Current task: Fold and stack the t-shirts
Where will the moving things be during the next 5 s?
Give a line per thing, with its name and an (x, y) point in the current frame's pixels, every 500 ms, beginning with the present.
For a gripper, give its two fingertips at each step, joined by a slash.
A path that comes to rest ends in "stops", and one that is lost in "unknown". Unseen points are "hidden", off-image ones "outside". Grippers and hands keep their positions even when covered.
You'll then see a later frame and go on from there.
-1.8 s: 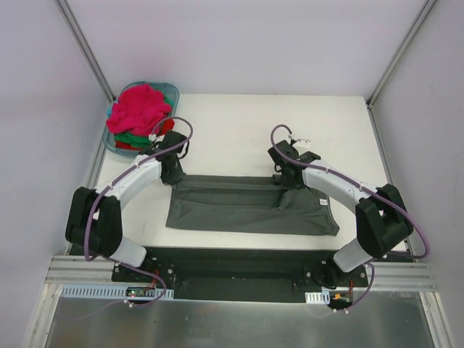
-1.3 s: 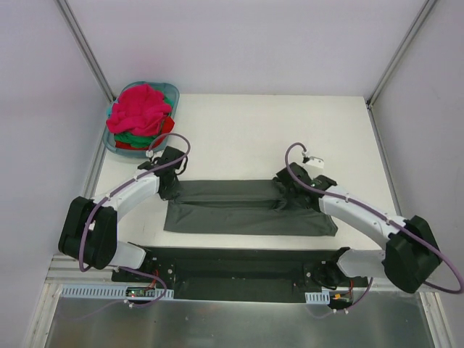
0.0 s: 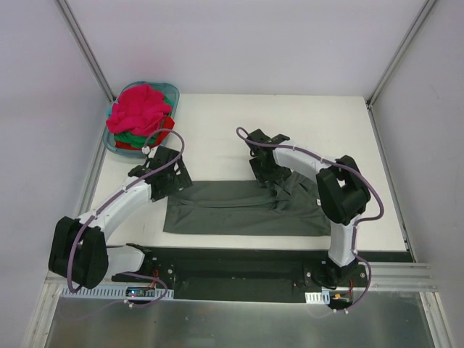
dark grey t-shirt: (249, 208) (249, 208) (249, 208) (249, 208) (249, 209) (248, 211) (248, 211) (248, 205) (249, 183) (250, 170) (250, 170)
robot's left gripper: (164, 194)/(188, 185) (178, 192)/(200, 183) (178, 196)/(200, 186) (178, 196)/(200, 186) (178, 196)/(200, 186) (177, 196)/(199, 186) (176, 192)/(198, 182) (181, 205)/(204, 196) (206, 213)/(227, 203) (236, 214)/(256, 203) (227, 209)/(247, 199)
robot's right gripper: (268, 186)/(284, 179) (288, 182)/(290, 182) (314, 203)/(316, 204) (298, 207)/(322, 215) (257, 199)/(279, 201) (250, 217)/(273, 217) (277, 205)/(299, 212) (287, 199)/(308, 211) (275, 142)/(293, 152) (257, 113)/(272, 123) (256, 109)/(274, 113)

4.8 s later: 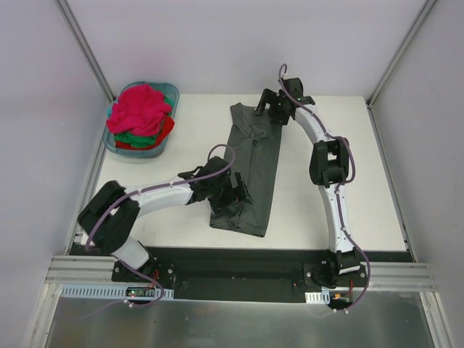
dark grey t-shirt: (250, 170) (250, 170) (250, 170) (250, 170) (251, 177) (253, 174) (254, 166) (254, 161) stops
robot's left gripper: (233, 212)/(253, 202) (198, 215)/(221, 206) (203, 224)/(217, 220) (214, 222)/(215, 222) (208, 227)/(208, 227) (208, 216)/(208, 215) (219, 176)/(219, 176) (227, 150)/(228, 150) (230, 148)/(232, 147) (215, 151)/(234, 142) (193, 175)/(212, 165)
robot's right gripper: (254, 115)/(271, 121) (257, 155)/(278, 147) (248, 232)/(265, 217) (252, 235)/(262, 226) (255, 241)/(257, 239) (251, 240)/(251, 240) (267, 199)/(267, 199) (273, 175)/(273, 175) (276, 167)/(276, 167) (265, 160)/(287, 154) (234, 187)/(252, 179)

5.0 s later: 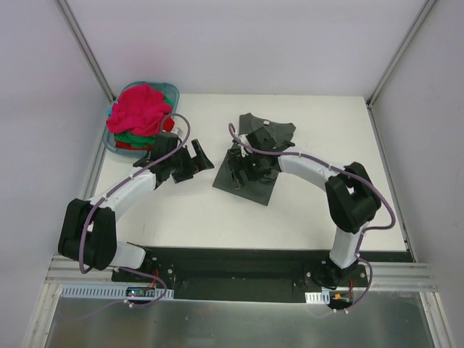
dark grey t-shirt: (254, 159) (254, 159) (254, 159) (254, 159) (255, 160) (255, 163) (244, 182) (218, 209) (218, 213) (226, 208) (231, 203)
robot's left gripper: (193, 174)/(213, 165) (187, 174)/(206, 163) (196, 181)/(214, 170) (212, 184)/(220, 179) (217, 183)/(218, 183) (214, 183)/(215, 183) (196, 192)/(197, 192) (173, 194)/(174, 194) (192, 181)/(193, 181) (215, 168)/(215, 168) (226, 166)/(227, 166)
robot's right gripper: (234, 187)/(252, 179) (251, 152)/(270, 146) (259, 163)/(279, 155) (249, 205)/(264, 192) (253, 209)/(266, 197) (259, 206)/(261, 205) (236, 228)/(236, 228) (209, 246)/(209, 246) (230, 233)/(230, 233) (257, 214)/(257, 214) (266, 208)/(267, 208)

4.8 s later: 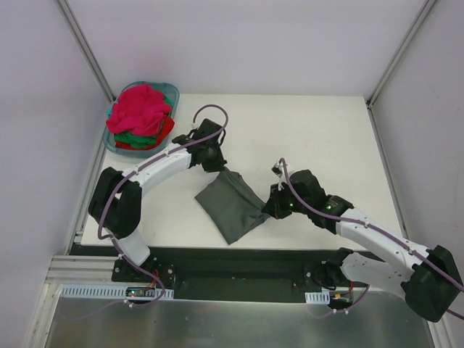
dark grey t-shirt: (231, 205) (231, 201) (231, 200) (235, 201) (236, 202) (235, 202) (235, 201) (244, 197) (284, 169) (315, 138) (327, 126)
robot's left gripper: (222, 168)/(223, 167) (218, 167)/(237, 161) (229, 166)/(251, 161) (229, 172)/(250, 166) (212, 183)/(234, 176) (204, 172)/(227, 166) (188, 182)/(211, 175) (179, 183)/(201, 174) (173, 181)/(195, 171) (168, 177)/(191, 167) (171, 172)/(193, 163)
robot's right gripper: (262, 210)/(262, 210) (267, 210)/(285, 206) (240, 211)/(258, 205) (245, 206)/(266, 204) (258, 196)/(280, 193) (252, 196)/(275, 196) (249, 193)/(263, 193) (263, 188)/(263, 188) (301, 159)/(301, 159) (334, 128)/(334, 128) (347, 121)/(348, 121)

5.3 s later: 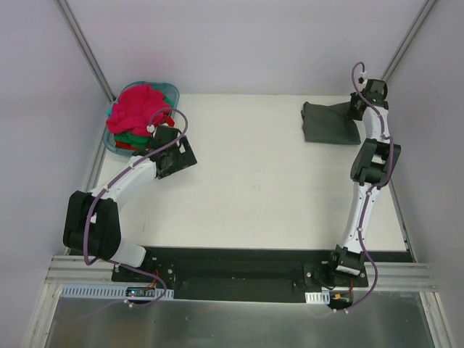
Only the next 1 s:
robot's left gripper: (171, 172)/(193, 162) (170, 171)/(193, 161) (164, 178)/(187, 168)
robot's right gripper: (348, 116)/(350, 117) (348, 112)/(360, 114) (331, 113)/(356, 116)

